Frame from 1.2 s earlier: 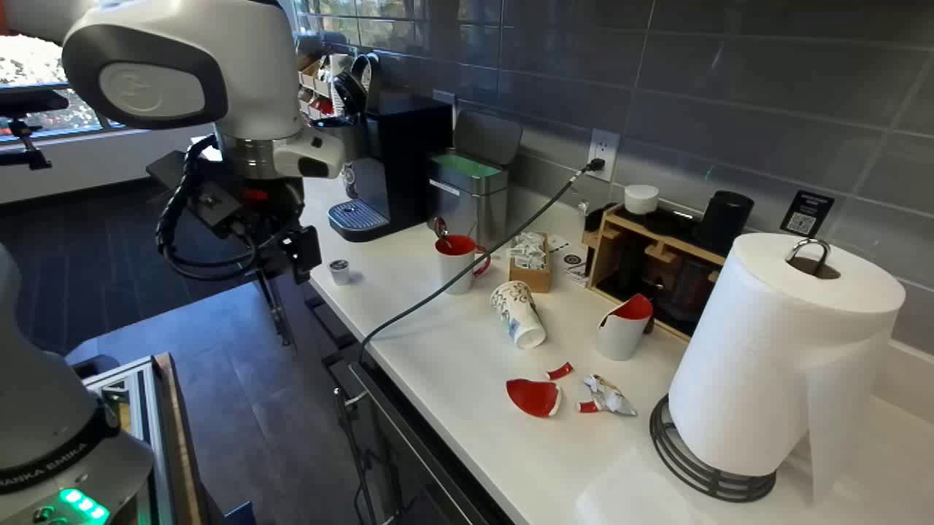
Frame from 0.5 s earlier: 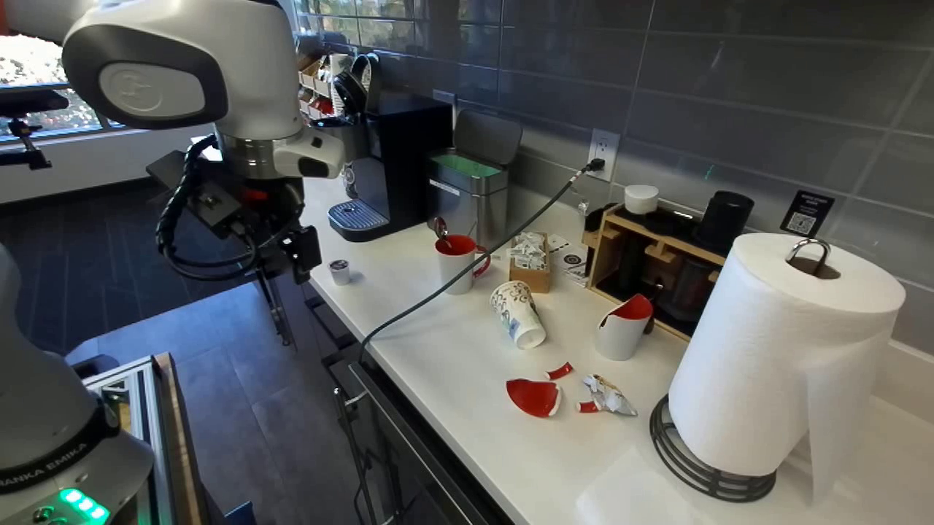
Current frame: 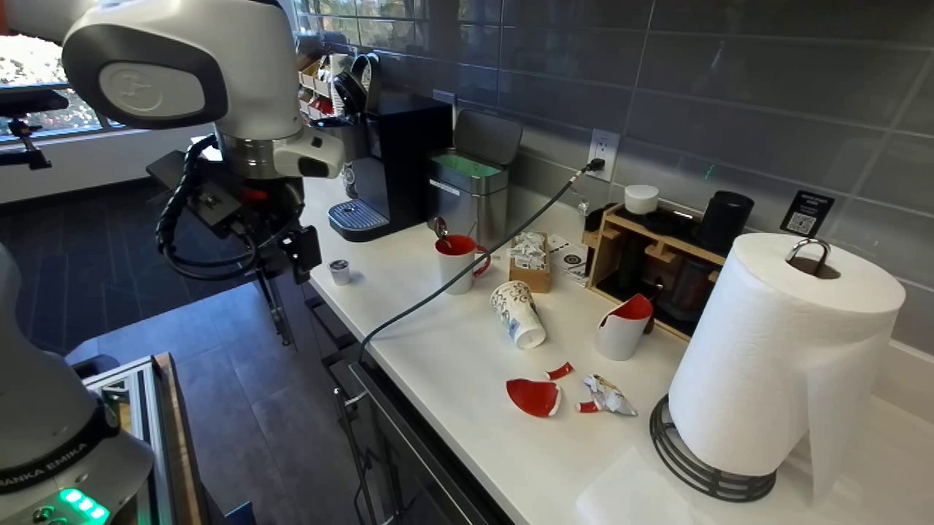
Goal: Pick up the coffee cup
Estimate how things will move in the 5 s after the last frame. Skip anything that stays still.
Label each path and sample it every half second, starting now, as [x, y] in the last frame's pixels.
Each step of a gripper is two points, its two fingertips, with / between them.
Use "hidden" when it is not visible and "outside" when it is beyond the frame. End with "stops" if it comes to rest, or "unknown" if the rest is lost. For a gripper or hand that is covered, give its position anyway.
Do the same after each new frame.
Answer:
gripper: [303, 281]/[268, 252] [387, 283]/[360, 253] [468, 282]/[445, 260] [481, 281]/[457, 262] [505, 282]/[494, 264] [505, 283]/[493, 272] [520, 294]/[507, 284] [524, 290]/[511, 281] [517, 288]/[504, 282] [519, 308]/[509, 303] [524, 306]/[521, 305]

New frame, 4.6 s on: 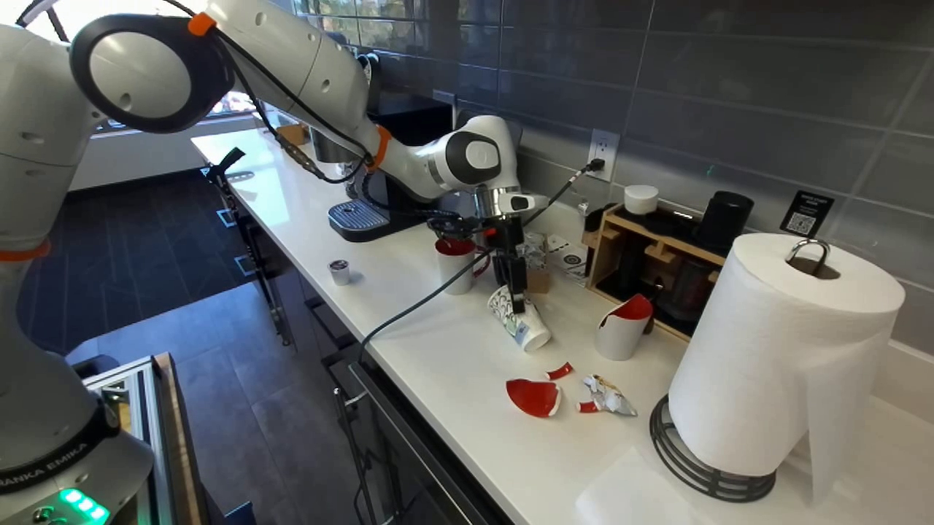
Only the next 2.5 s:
patterned paper coffee cup: [518, 318] [517, 290] [516, 267] [510, 281] [498, 288] [487, 296]
gripper: [520, 311]/[511, 307] [524, 299]/[523, 299] [520, 266]/[520, 265] [511, 289]/[511, 289] [500, 301]/[500, 300] [485, 309]/[485, 308]

